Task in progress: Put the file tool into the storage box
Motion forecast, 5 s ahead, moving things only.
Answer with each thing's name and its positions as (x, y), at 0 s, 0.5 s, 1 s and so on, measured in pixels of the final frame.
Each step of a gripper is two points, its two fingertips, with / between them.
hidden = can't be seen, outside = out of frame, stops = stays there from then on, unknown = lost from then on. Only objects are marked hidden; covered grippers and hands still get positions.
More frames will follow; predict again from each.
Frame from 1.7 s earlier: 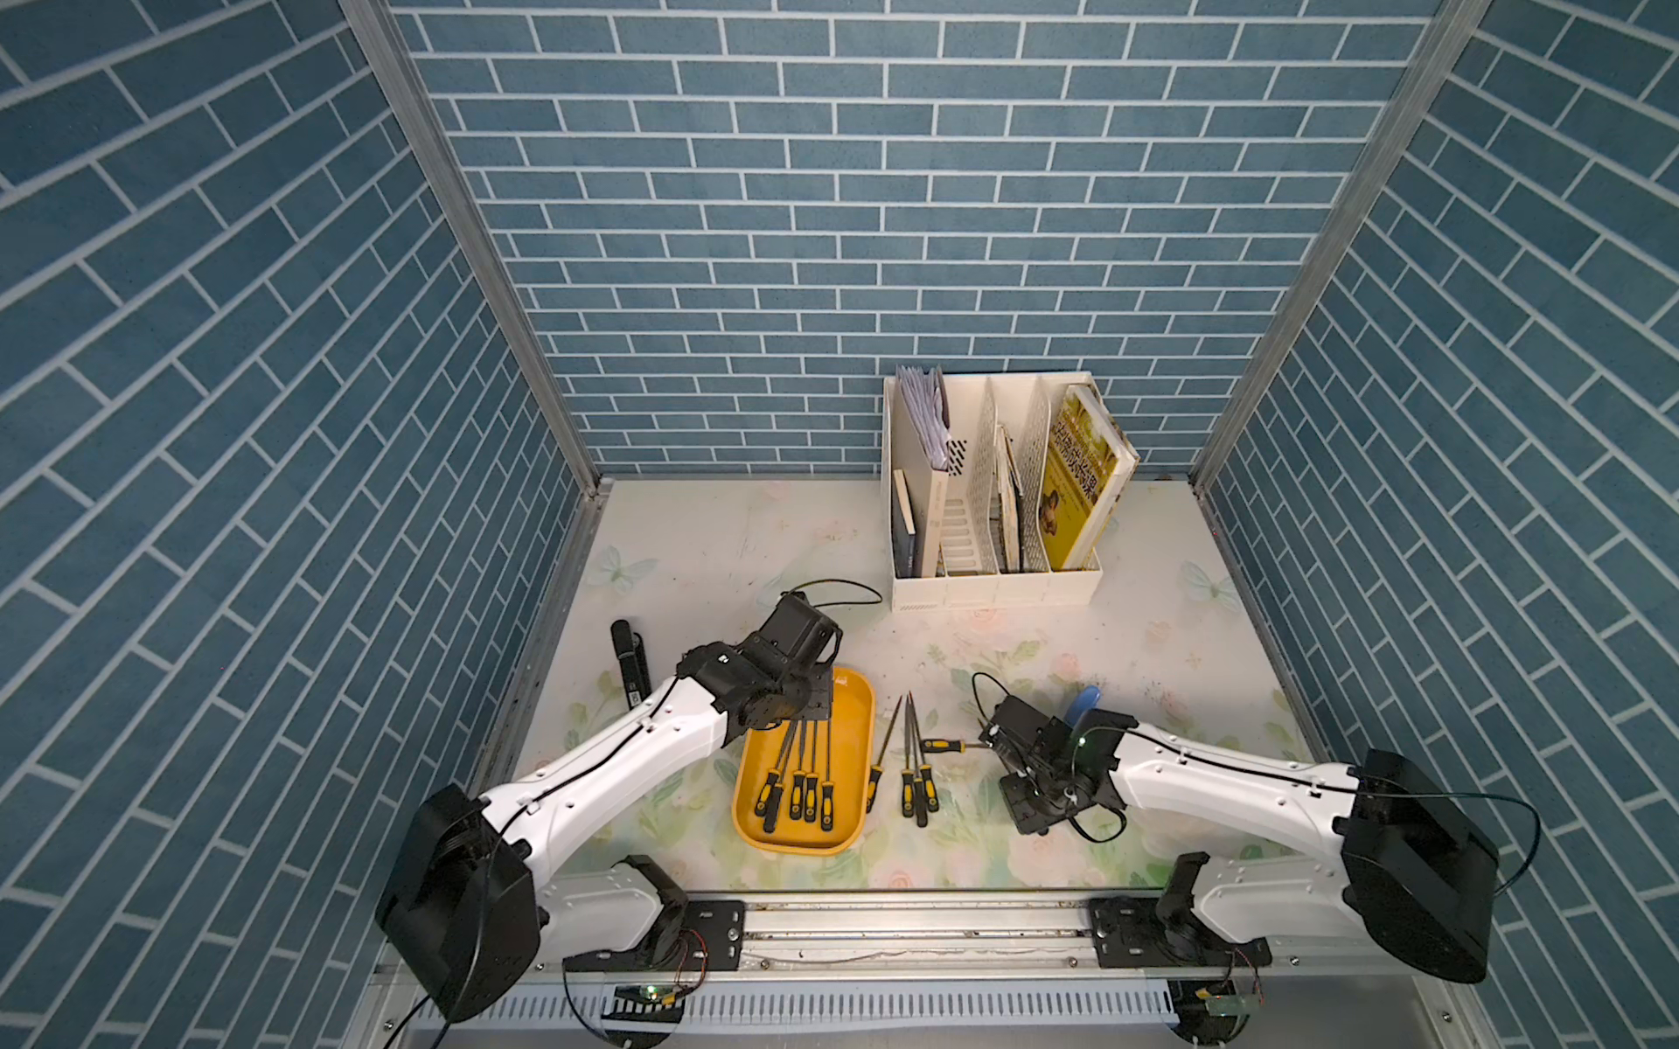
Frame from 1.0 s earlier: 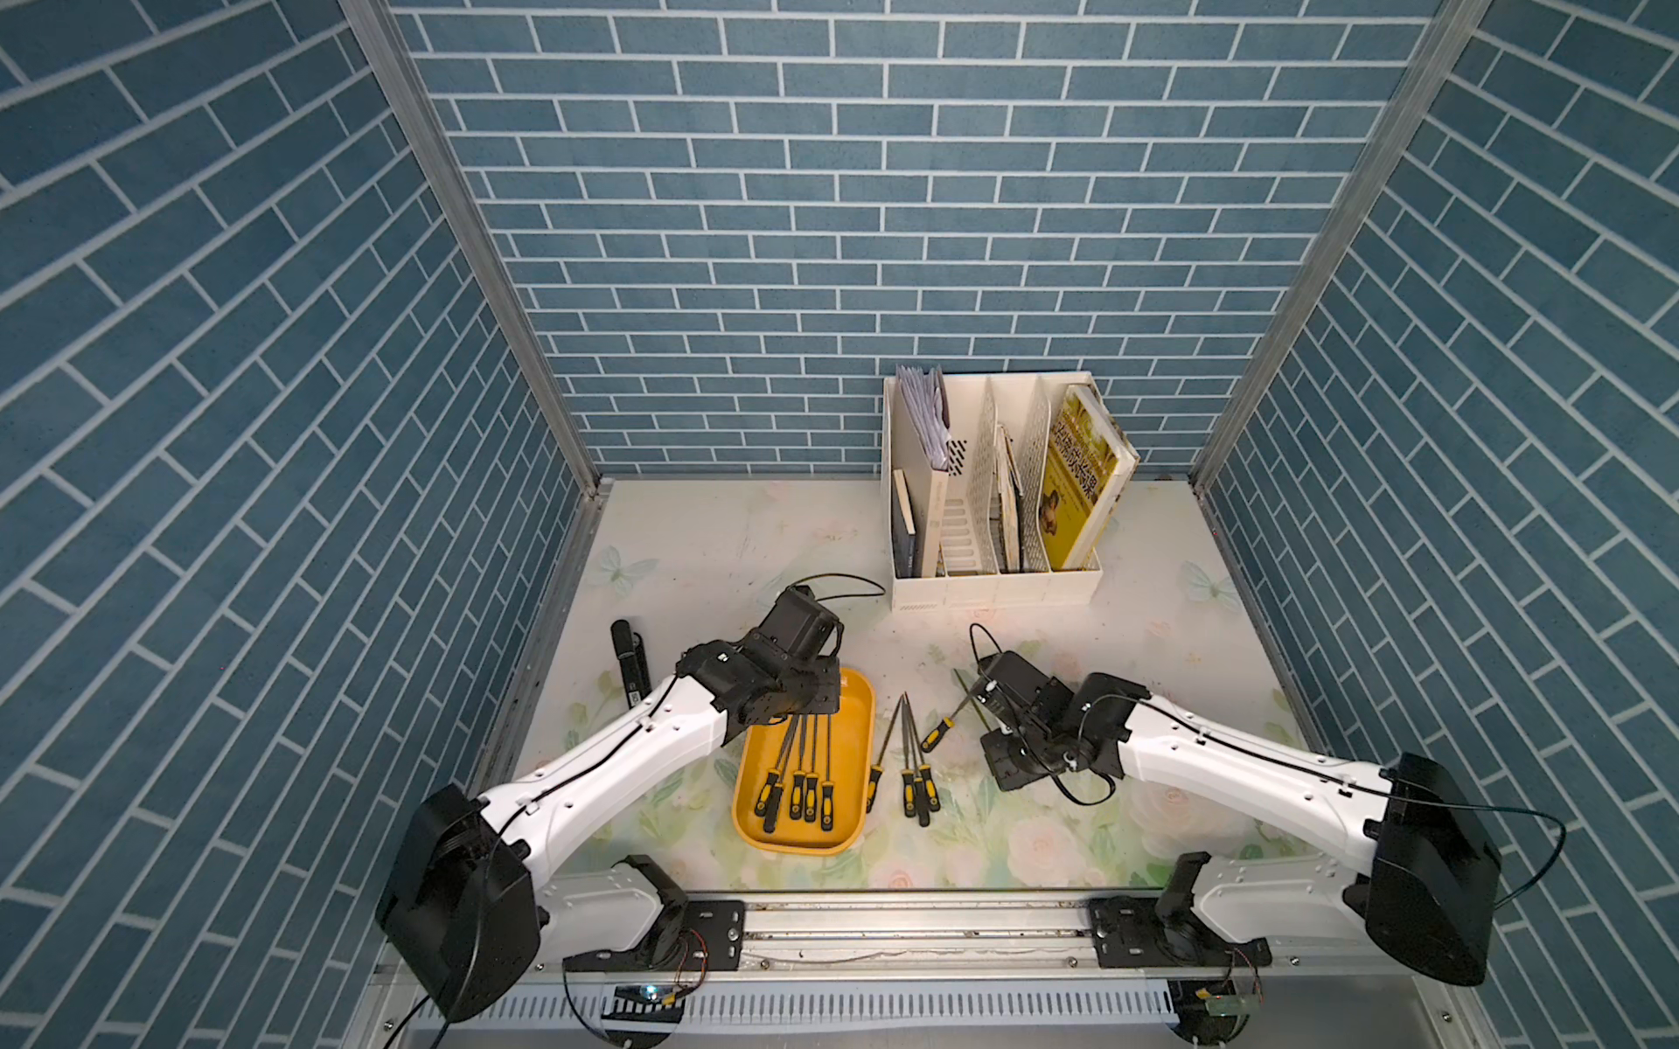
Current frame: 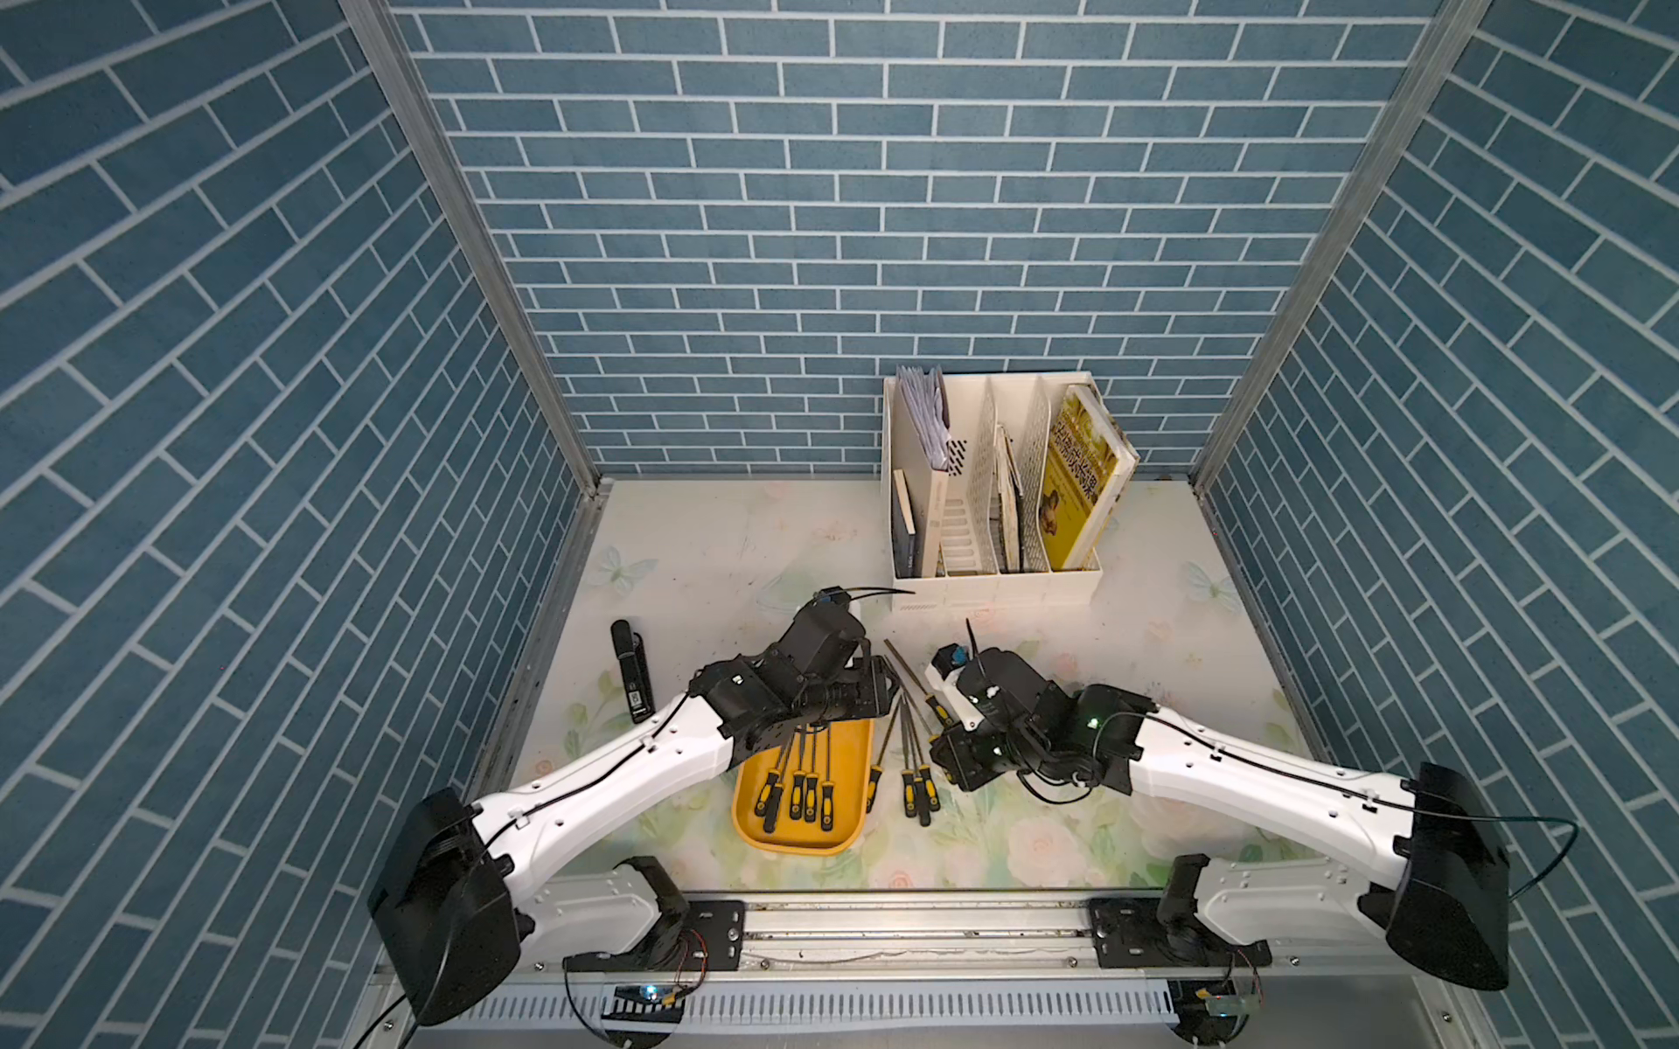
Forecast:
file with black and yellow handle: (926, 711) (904, 722) (856, 732) (795, 740) (770, 757) stops
file with black and yellow handle: (918, 687) (918, 687) (918, 687) (918, 687) (918, 687) (918, 687) (920, 684) (931, 685) (925, 685) (900, 706) (880, 715)
robot's left gripper: (868, 686)/(898, 683) (858, 683)/(883, 677) (860, 669)/(862, 669) (789, 664)/(791, 664) (778, 691)/(780, 691) (769, 703)/(788, 705) (772, 692)/(796, 694) (778, 669)/(803, 668) (800, 644)/(838, 636) (815, 644)/(849, 629) (821, 667)/(852, 648)
robot's right gripper: (933, 756)/(941, 752) (907, 765)/(915, 761) (882, 772)/(903, 762) (919, 744)/(965, 728) (935, 775)/(983, 759) (930, 735)/(975, 712) (936, 714)/(963, 697) (942, 707)/(948, 702) (959, 705)/(967, 701) (917, 761)/(925, 755) (890, 754)/(898, 750)

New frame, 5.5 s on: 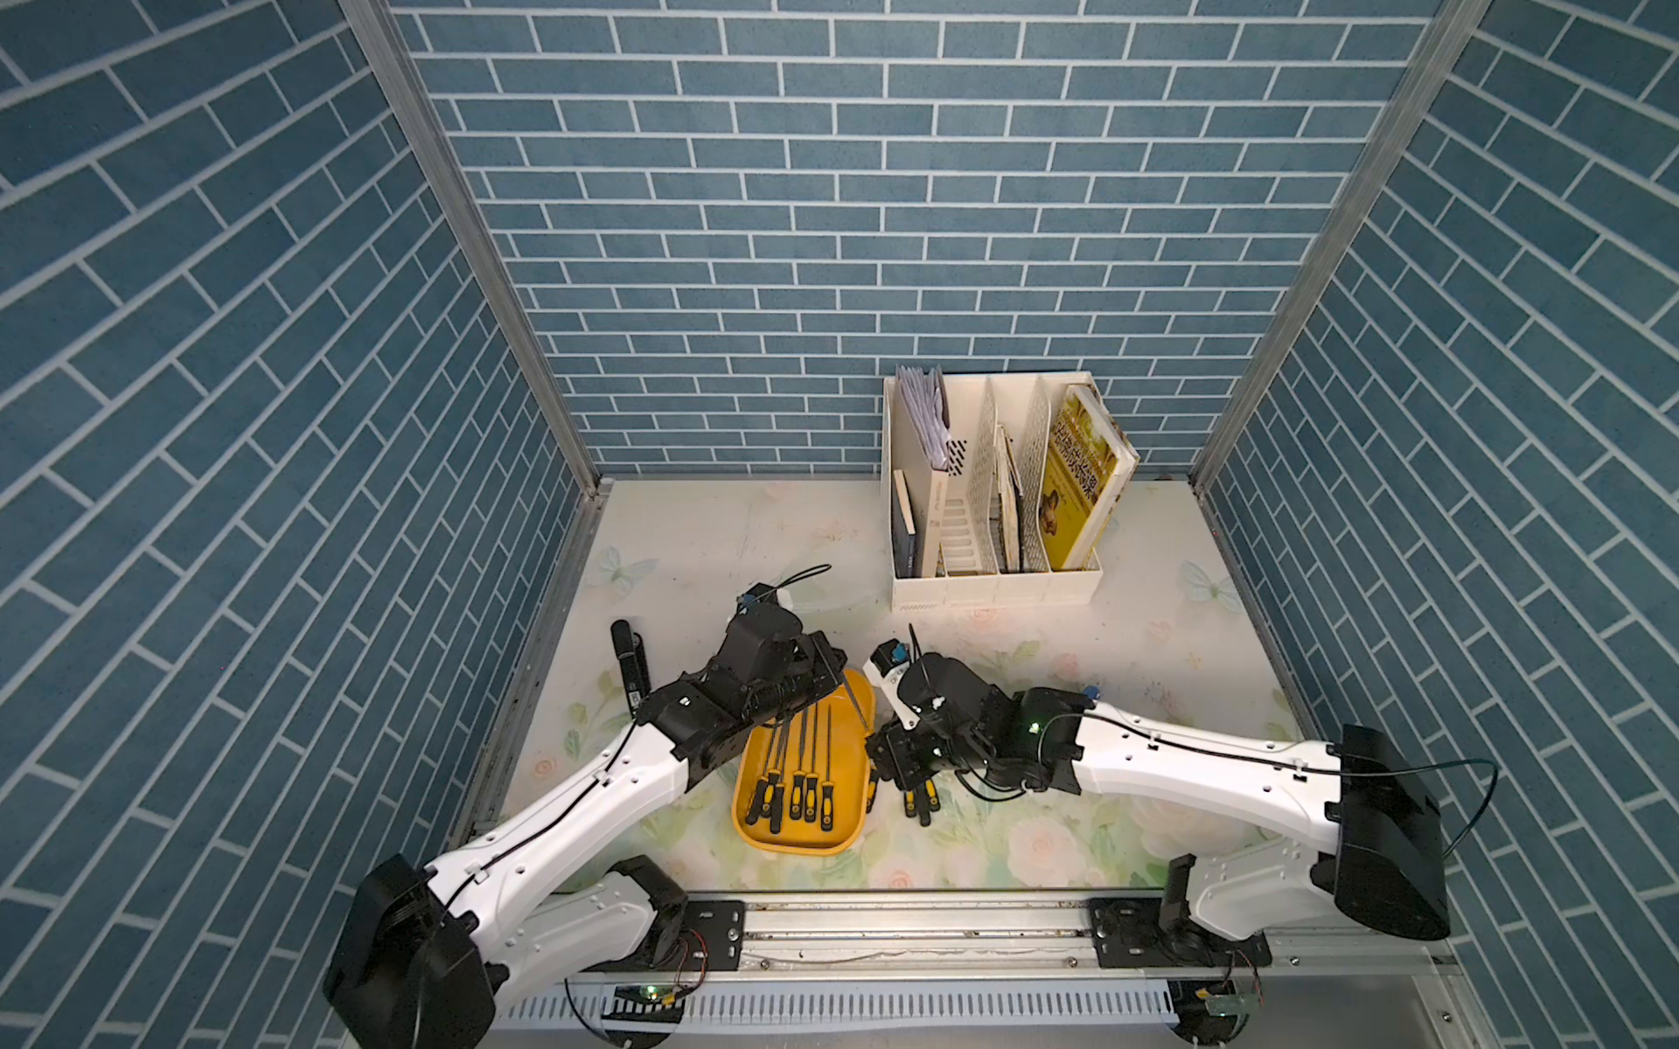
file with black and yellow handle: (863, 719) (834, 708) (779, 763) stops
file with black and yellow handle: (923, 755) (923, 755) (923, 755) (925, 753) (926, 751) (931, 745) (954, 736) (947, 717) (909, 709) (878, 715) (832, 711)
robot's left gripper: (842, 657)/(843, 657) (826, 631)/(827, 630) (806, 695)/(807, 695) (784, 711)/(808, 712) (798, 674)/(824, 673) (797, 668)/(823, 667) (802, 667)/(829, 666) (842, 668)/(875, 662) (853, 677)/(883, 660) (861, 671)/(862, 671) (824, 645)/(826, 644)
robot's right gripper: (868, 750)/(875, 745) (890, 720)/(939, 700) (924, 768)/(971, 748) (925, 787)/(961, 771) (924, 785)/(954, 771) (943, 777)/(969, 765) (960, 774)/(969, 769) (969, 756)/(979, 752) (913, 751)/(921, 746) (878, 751)/(887, 747) (881, 728)/(924, 708)

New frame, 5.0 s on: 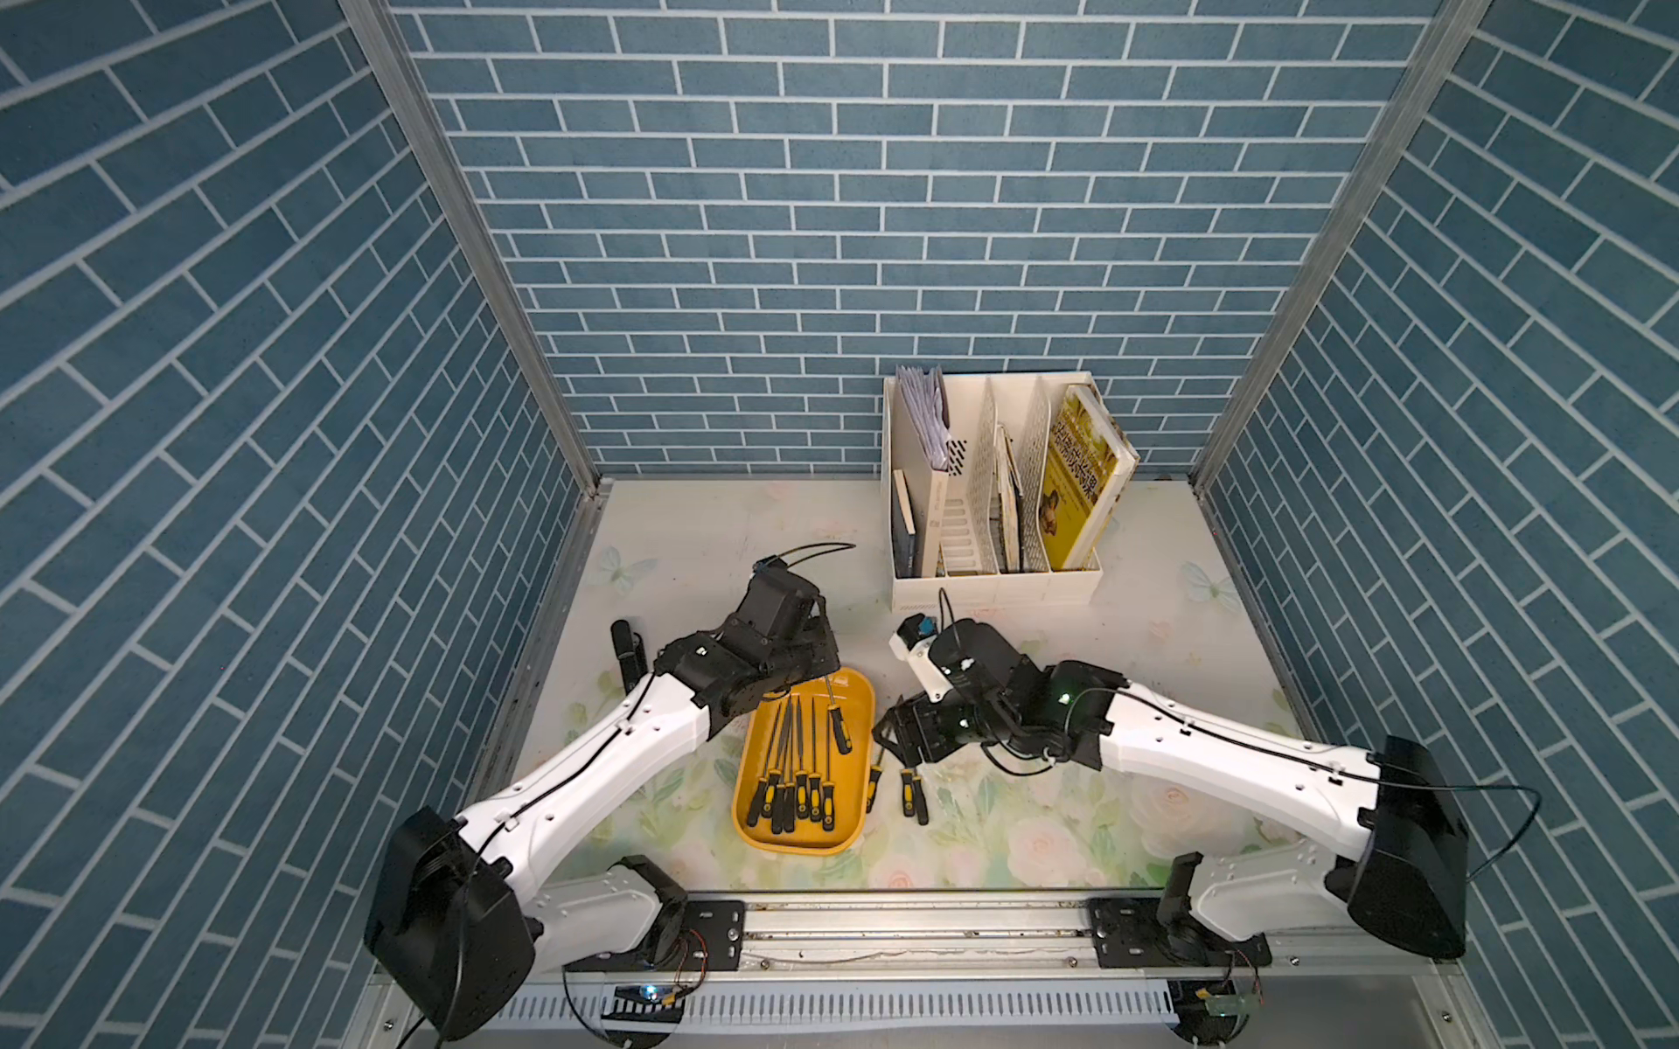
file with black and yellow handle: (834, 708) (795, 753) (793, 769) stops
file with black and yellow handle: (916, 768) (916, 768) (916, 768) (923, 765) (930, 760) (954, 748) (967, 731) (976, 716) hidden hidden (965, 679)
file with black and yellow handle: (908, 761) (908, 761) (908, 761) (904, 761) (903, 760) (909, 756) (918, 739) (928, 724) (938, 729) (939, 714) (927, 699)
robot's left gripper: (827, 646)/(829, 645) (804, 686)/(807, 685) (793, 707)/(803, 707) (790, 706)/(813, 706) (798, 688)/(821, 688) (816, 680)/(843, 679) (871, 673)/(902, 670) (888, 671)/(919, 667) stops
robot's right gripper: (875, 733)/(918, 712) (913, 760)/(954, 743) (913, 804)/(947, 787) (919, 799)/(947, 785) (935, 797)/(953, 787) (976, 783)/(985, 779) (972, 762)/(981, 758) (989, 754)/(998, 751) (1031, 773)/(1039, 768) (1029, 747)/(1038, 743) (981, 724)/(991, 719)

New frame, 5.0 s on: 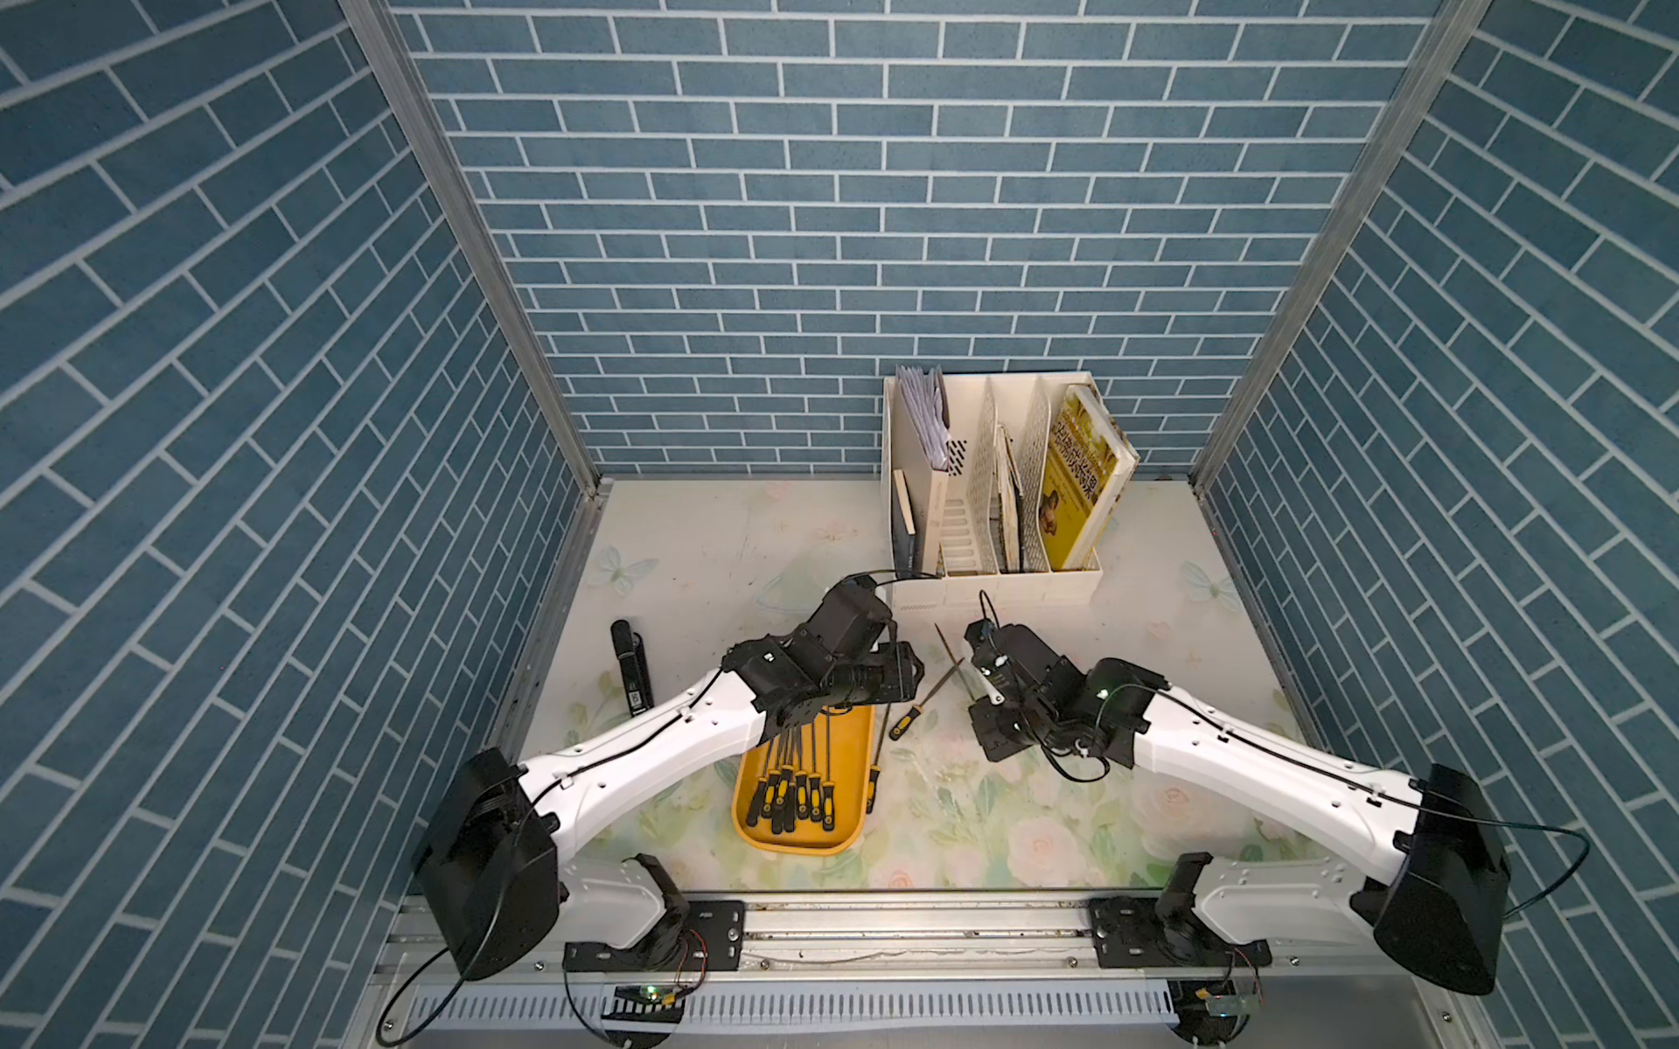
file with black and yellow handle: (965, 679) (931, 703) (916, 713) (842, 721) (807, 750) (800, 767) stops
robot's left gripper: (890, 674)/(923, 670) (883, 667)/(916, 661) (890, 651)/(893, 651) (832, 650)/(835, 649) (813, 686)/(815, 686) (806, 706)/(819, 707) (806, 694)/(837, 697) stops
robot's right gripper: (976, 723)/(986, 718) (928, 743)/(936, 739) (915, 743)/(923, 739) (887, 741)/(931, 715) (914, 753)/(959, 733) (912, 755)/(959, 742) (903, 714)/(948, 718) (904, 707)/(943, 710) (930, 713)/(965, 709) (929, 713)/(970, 710) (924, 732)/(964, 727)

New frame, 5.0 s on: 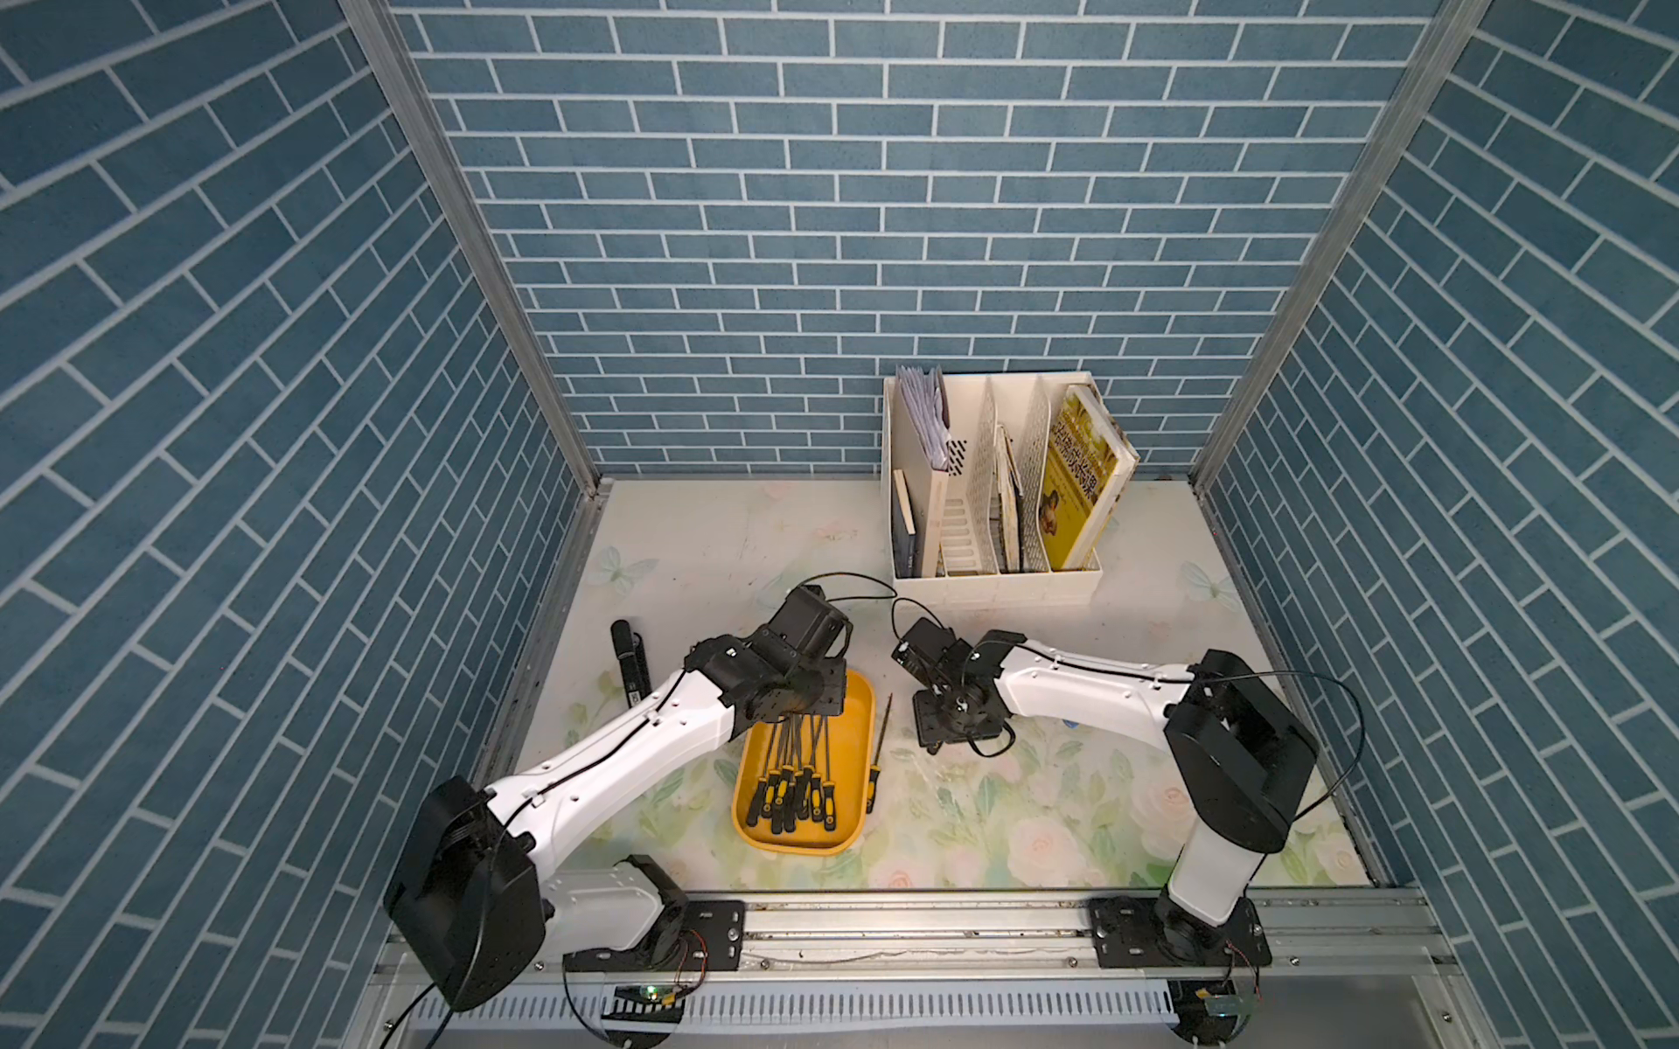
file with black and yellow handle: hidden hidden hidden hidden (900, 717) (874, 733) (835, 745) (817, 761) stops
robot's left gripper: (811, 685)/(842, 686) (808, 687)/(839, 689) (807, 687)/(838, 689) (826, 689)/(861, 687) (848, 694)/(883, 679) (853, 687)/(855, 686) (827, 657)/(828, 657) (832, 705)/(833, 705) (824, 721)/(849, 723) (823, 682)/(852, 683) (800, 683)/(829, 682)
robot's right gripper: (924, 732)/(964, 727) (935, 737)/(970, 732) (958, 748)/(974, 745) (970, 743)/(979, 740) (917, 774)/(925, 770) (882, 786)/(891, 781) (870, 737)/(913, 721) (897, 753)/(939, 742) (889, 764)/(929, 754) (878, 781)/(919, 774) (862, 777)/(903, 770)

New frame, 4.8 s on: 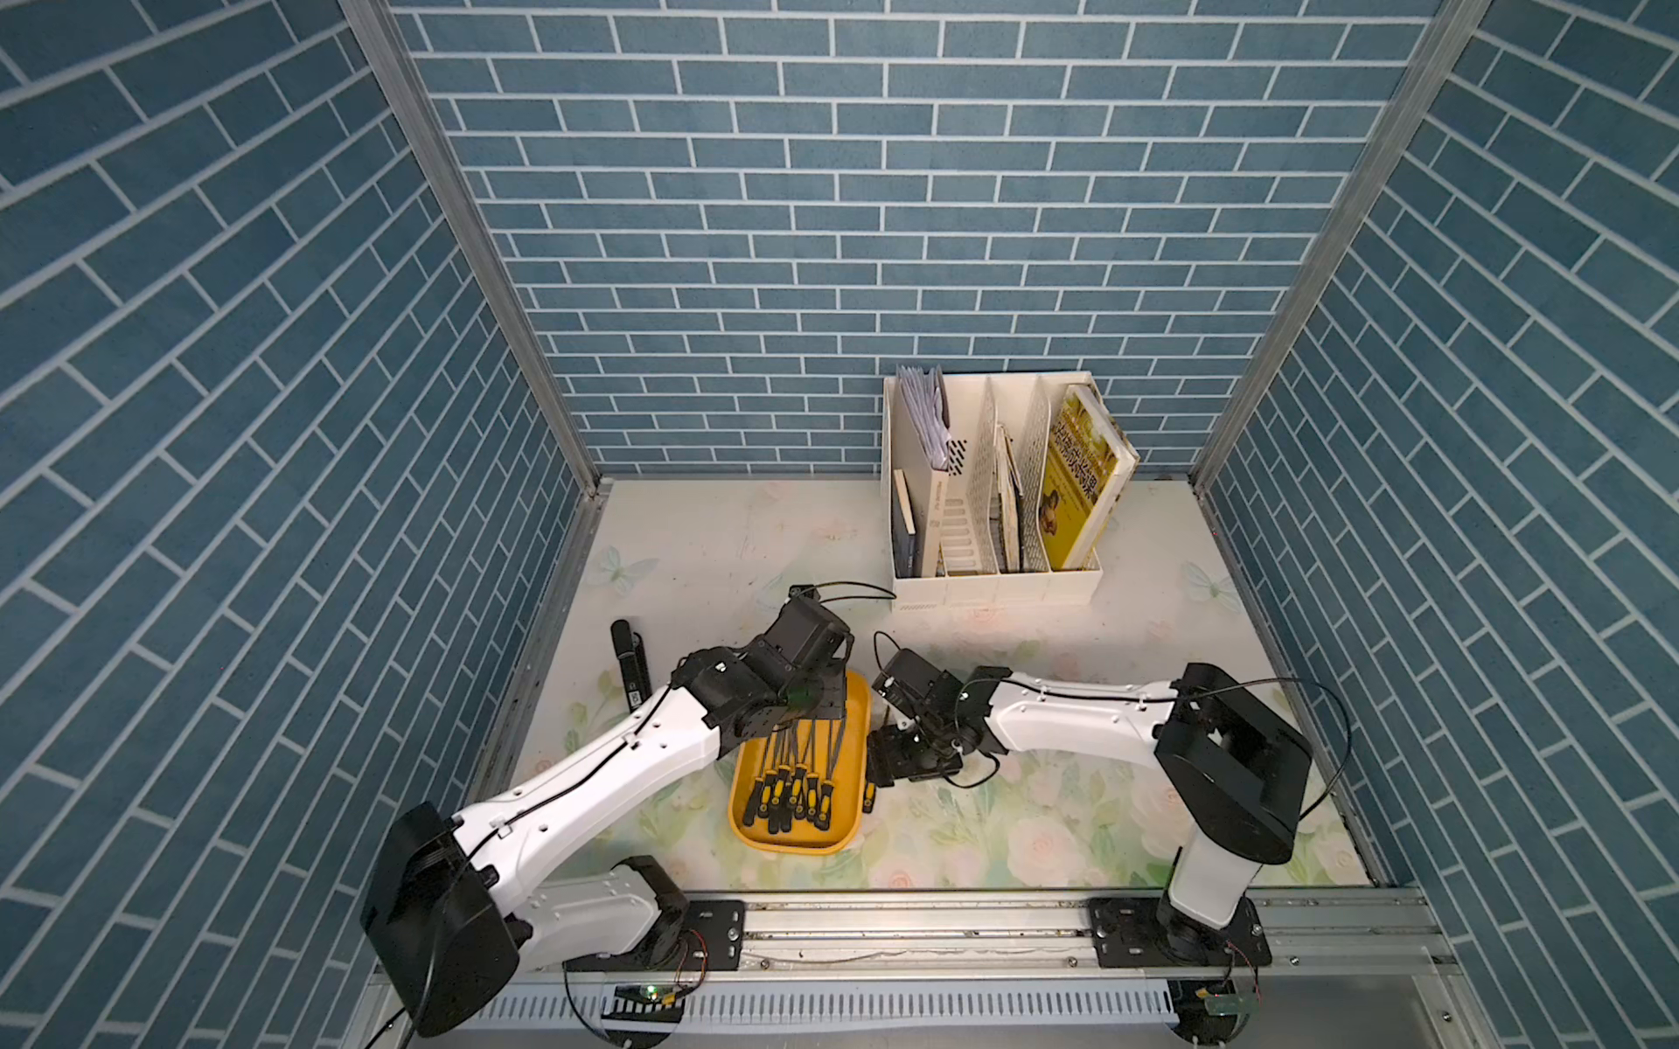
file with black and yellow handle: (876, 755) (874, 755) (871, 755) hidden hidden hidden (913, 713) (889, 734) (863, 742) (801, 742) (763, 742)
robot's left gripper: (812, 683)/(841, 684) (787, 679)/(816, 677) (769, 679)/(799, 677) (766, 681)/(795, 679) (767, 684)/(797, 681) (774, 686)/(804, 683) (825, 696)/(856, 686) (835, 691)/(865, 674) (847, 683)/(849, 682) (798, 649)/(801, 649) (764, 677)/(767, 677)
robot's right gripper: (866, 777)/(908, 771) (863, 777)/(905, 769) (865, 779)/(906, 768) (900, 775)/(939, 763) (921, 789)/(960, 775) (924, 790)/(932, 786) (929, 766)/(938, 762) (899, 774)/(908, 769) (872, 783)/(883, 777) (883, 726)/(923, 713) (889, 754)/(928, 739)

